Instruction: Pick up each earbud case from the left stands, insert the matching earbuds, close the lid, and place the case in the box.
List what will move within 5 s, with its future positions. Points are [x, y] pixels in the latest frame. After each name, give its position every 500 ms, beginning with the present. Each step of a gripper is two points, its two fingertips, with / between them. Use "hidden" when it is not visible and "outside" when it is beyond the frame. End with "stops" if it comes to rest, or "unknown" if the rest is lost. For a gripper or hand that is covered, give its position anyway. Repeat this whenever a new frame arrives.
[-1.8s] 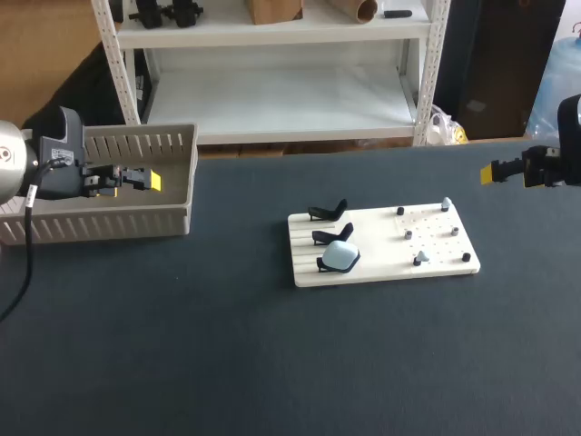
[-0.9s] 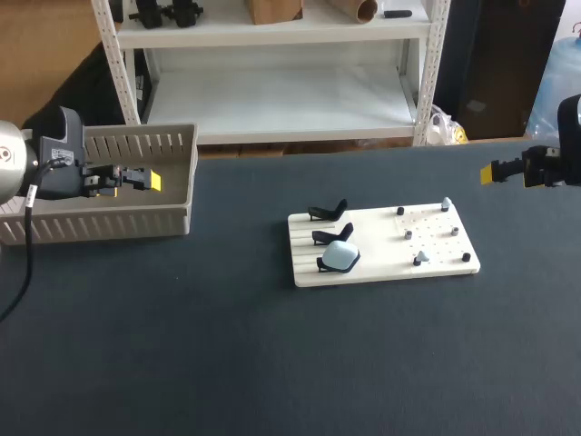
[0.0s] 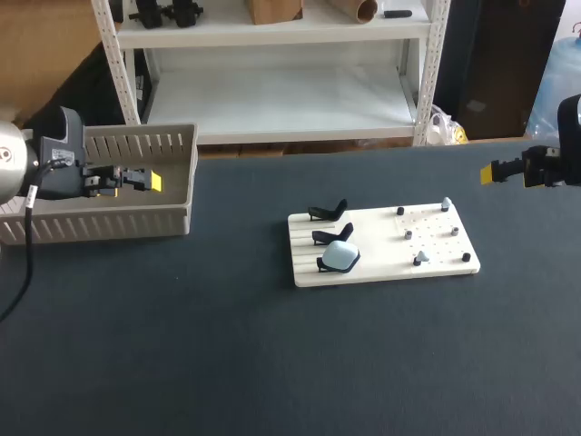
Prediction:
robot's left gripper: [117, 191]/[158, 186] [163, 155]/[197, 168] [206, 156]/[222, 189] [245, 178]/[246, 215] [276, 202]/[279, 239] [295, 216]/[300, 255] [319, 229]/[328, 262] [323, 237]/[329, 268] [325, 242]/[329, 273] [329, 243]/[333, 271] [335, 245]/[338, 268]

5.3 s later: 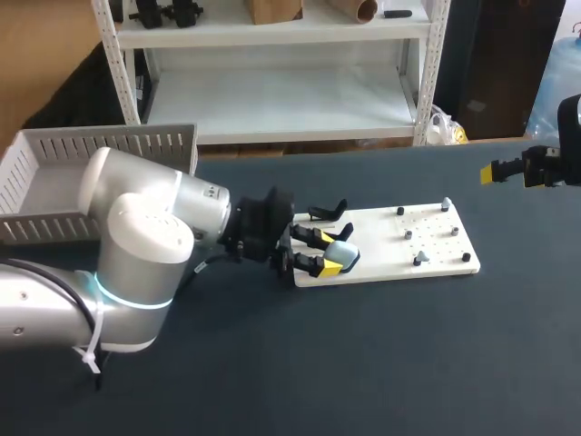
light blue earbud case: [340, 255] [341, 250] [338, 230] [339, 219] [340, 210] [339, 205] [341, 199] [349, 202] [357, 205] stops
robot's left gripper: [337, 248]/[339, 267] [339, 253]/[340, 263] [338, 229]/[338, 239] [341, 207]/[342, 219] [339, 208]/[341, 220] [338, 201]/[340, 213] [346, 196]/[347, 207] [358, 202]/[358, 213] stops
robot's right gripper: [486, 178]/[526, 182] [485, 178]/[526, 182] [486, 178]/[526, 182] [485, 178]/[526, 182] [485, 178]/[526, 182] [485, 178]/[526, 182] [476, 180]/[516, 180] [451, 202]/[489, 197] [424, 213]/[462, 204] [396, 221]/[435, 212] [371, 219]/[411, 210]

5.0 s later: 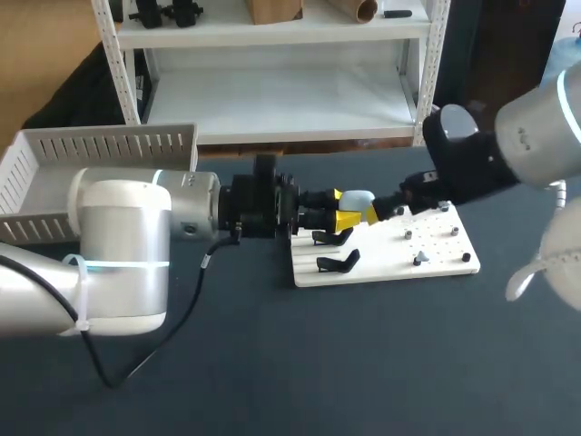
robot's right gripper: [371, 219]/[411, 210] [361, 218]/[402, 210] [359, 216]/[401, 208] [361, 209]/[403, 203] [366, 177]/[408, 171] [429, 151]/[473, 143] [451, 176]/[495, 157] [444, 200]/[472, 184] [438, 205]/[458, 193] [440, 210]/[460, 199] [442, 207]/[458, 199]

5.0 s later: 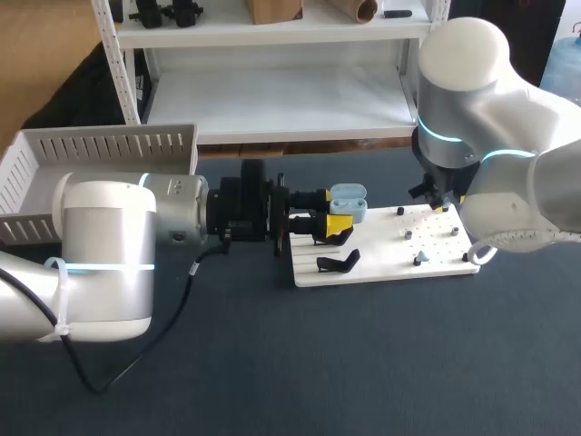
light blue earbud: [447, 203] [447, 203] [447, 203] [453, 188] [463, 164] [442, 144] [442, 155] [432, 180] [415, 178] [399, 173] [384, 170]
robot's right gripper: [442, 207]/[458, 199] [444, 208]/[456, 202] [446, 208]/[453, 204] [447, 195]/[455, 191] [460, 174]/[469, 170] [437, 154]/[448, 150] [435, 162]/[446, 158] [431, 191]/[444, 190] [418, 188]/[430, 187] [395, 174]/[407, 175] [381, 173]/[393, 174]

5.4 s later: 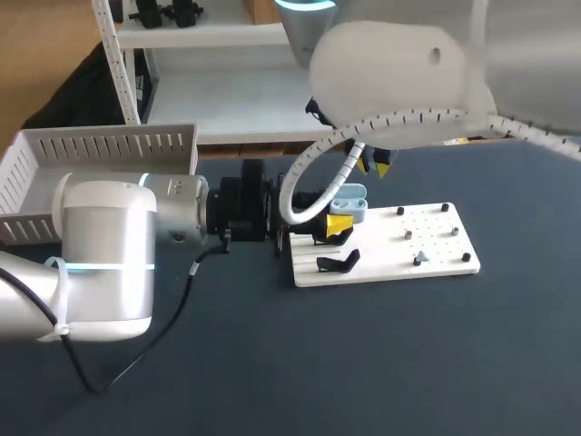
light blue earbud: [372, 167] [363, 177] [353, 187] [346, 196] [347, 200] [349, 203] [351, 204] [355, 204] stops
robot's right gripper: [373, 170]/[384, 172] [359, 186]/[369, 190] [346, 191]/[356, 195] [348, 196]/[358, 200] [349, 199]/[359, 203] [352, 200]/[362, 204] [354, 202]/[364, 206] [345, 190]/[366, 198] [395, 172]/[419, 180] [433, 202]/[462, 211] [426, 240]/[449, 252]

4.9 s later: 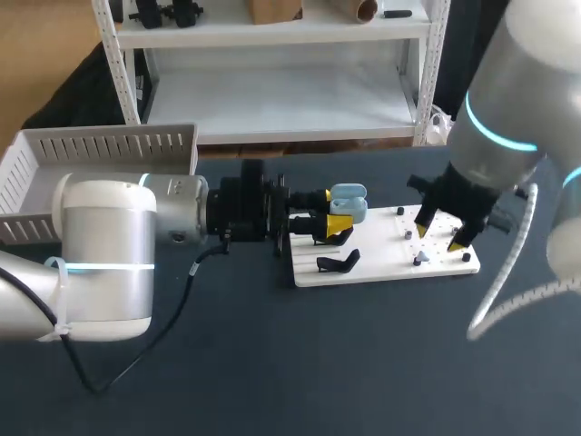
light blue earbud: [422, 257] [422, 257] [422, 257] [422, 257] [422, 257] [422, 257] [425, 248] [433, 225] [441, 203] [413, 189] [391, 182]
robot's right gripper: [428, 235]/[451, 247] [418, 251]/[441, 263] [419, 253]/[438, 263] [419, 253]/[436, 261] [419, 254]/[435, 262] [420, 254]/[433, 261] [422, 255]/[431, 259] [431, 244]/[440, 248] [444, 207]/[454, 212] [416, 179]/[428, 181] [388, 183]/[401, 184]

